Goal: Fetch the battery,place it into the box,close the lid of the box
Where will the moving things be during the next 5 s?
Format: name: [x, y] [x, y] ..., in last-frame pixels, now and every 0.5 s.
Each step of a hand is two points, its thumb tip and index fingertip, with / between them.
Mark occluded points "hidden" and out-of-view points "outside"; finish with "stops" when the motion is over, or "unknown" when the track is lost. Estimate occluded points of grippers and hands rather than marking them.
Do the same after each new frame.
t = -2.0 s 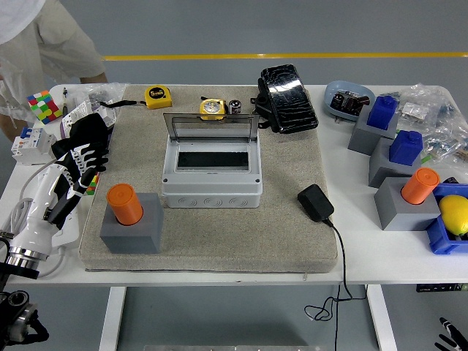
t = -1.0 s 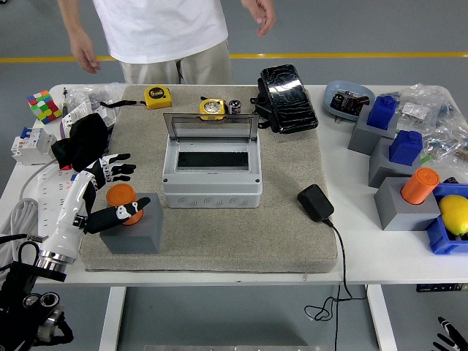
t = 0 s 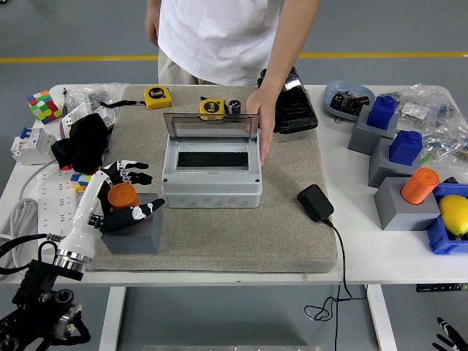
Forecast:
orange cylindrical battery: [126, 203] [127, 203] [124, 203] [125, 202] [136, 185] [162, 157] [188, 146] [201, 146] [205, 147] [210, 155] [212, 168]
left robot hand: [163, 201]/[148, 166] [166, 199]/[151, 167] [162, 196]/[145, 164] [164, 194]/[146, 166] [178, 187]/[164, 158] [203, 172]/[197, 143] [220, 167]/[223, 141] [227, 166]/[232, 142] [228, 168]/[235, 144] [228, 165]/[238, 135] [232, 155]/[240, 121]

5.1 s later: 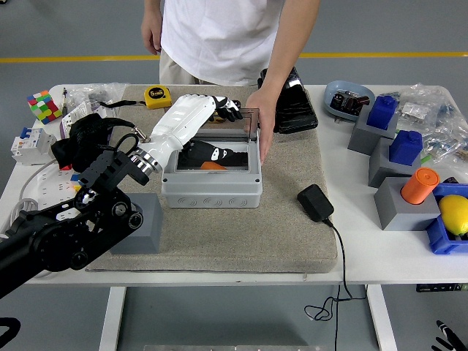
tinted transparent box lid: [212, 124] [212, 126] [212, 130] [212, 139] [211, 152] stops
left robot hand: [233, 153]/[241, 118] [238, 123]/[230, 89] [229, 129]/[218, 102] [214, 141]/[206, 119] [198, 147]/[192, 127] [133, 109]/[134, 104] [102, 95]/[102, 91] [99, 97]/[97, 91] [99, 96]/[97, 92] [104, 98]/[101, 93] [116, 113]/[101, 94]
human hand on the left: [158, 50]/[156, 55] [158, 50]/[156, 55] [158, 50]/[156, 56] [152, 46]/[150, 51] [143, 39]/[140, 43] outside outside outside outside outside outside
human hand on the right: [247, 130]/[262, 162] [248, 131]/[262, 162] [247, 131]/[262, 162] [247, 131]/[262, 161] [247, 132]/[261, 160] [110, 31]/[102, 57] outside outside outside outside outside

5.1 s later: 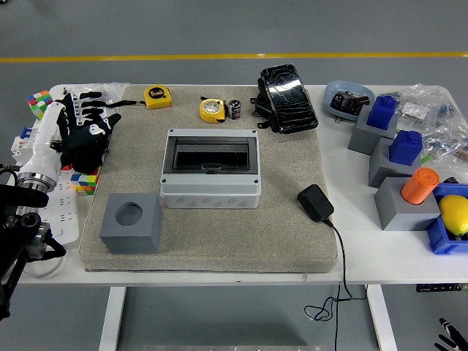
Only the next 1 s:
left robot hand: [119, 116]/[101, 94] [121, 120]/[102, 95] [110, 115]/[99, 92]

